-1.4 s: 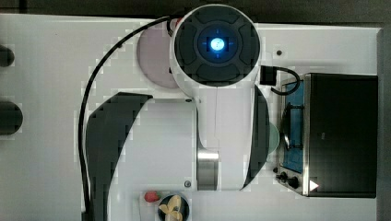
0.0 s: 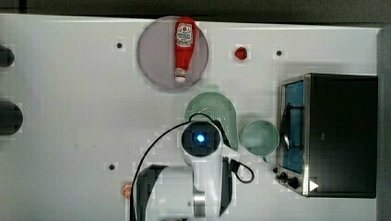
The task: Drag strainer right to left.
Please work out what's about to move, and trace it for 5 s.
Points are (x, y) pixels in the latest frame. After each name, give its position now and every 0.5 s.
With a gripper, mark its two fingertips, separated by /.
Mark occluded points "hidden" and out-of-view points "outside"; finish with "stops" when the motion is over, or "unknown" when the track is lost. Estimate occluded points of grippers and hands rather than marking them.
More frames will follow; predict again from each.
green oval strainer: (210, 130) (210, 130) (210, 130) (204, 128) (192, 130) (176, 131) (155, 128) (133, 124) (111, 125) (94, 126) (89, 126)
gripper: (206, 176)/(196, 148) (199, 144)/(194, 119) (196, 147)/(195, 122) (185, 144)/(183, 119) (172, 146)/(172, 121) (158, 144)/(159, 120) (138, 145)/(138, 121) (114, 137)/(115, 112) (95, 136)/(96, 112) (80, 140)/(83, 116) (68, 141)/(69, 116)

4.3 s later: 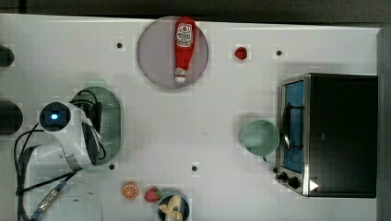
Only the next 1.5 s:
green oval strainer: (96, 126) (91, 126) (86, 127) (81, 127)
gripper: (84, 139)/(87, 115) (74, 142)/(75, 118) (64, 141)/(65, 116) (78, 139)/(71, 112)

